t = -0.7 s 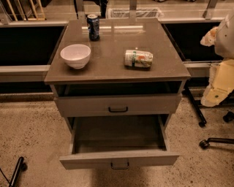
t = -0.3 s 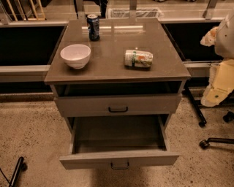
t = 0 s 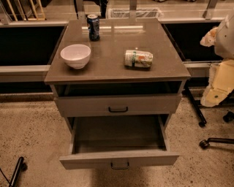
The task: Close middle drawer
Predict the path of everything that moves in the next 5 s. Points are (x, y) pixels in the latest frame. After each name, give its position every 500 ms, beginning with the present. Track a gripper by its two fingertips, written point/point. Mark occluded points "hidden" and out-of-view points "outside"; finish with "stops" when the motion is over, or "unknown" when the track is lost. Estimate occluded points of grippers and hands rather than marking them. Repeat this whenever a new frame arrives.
robot gripper: (201, 43)/(204, 104) (185, 63)/(189, 114) (174, 90)/(176, 138) (167, 112)/(167, 160) (165, 116)/(164, 163) (161, 126)/(162, 169) (154, 137)/(157, 172) (150, 147)/(152, 172) (146, 157)/(147, 171) (143, 163)/(143, 171) (140, 160)/(140, 168)

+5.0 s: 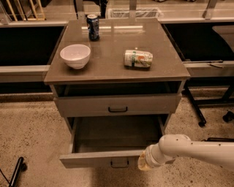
gray drawer with black handle: (119, 140) (119, 134) (119, 131) (119, 130) (119, 129) (118, 128) (118, 127) (118, 126) (118, 125) stops
robot gripper: (140, 160)/(140, 168) (138, 145)/(142, 177) (137, 140)/(143, 180) (133, 140)/(139, 173) (132, 140)/(135, 159) (132, 139)/(133, 146) (133, 136)/(134, 142) (134, 132)/(134, 141) (135, 131)/(136, 147) (140, 127)/(138, 155) (140, 126)/(139, 157)

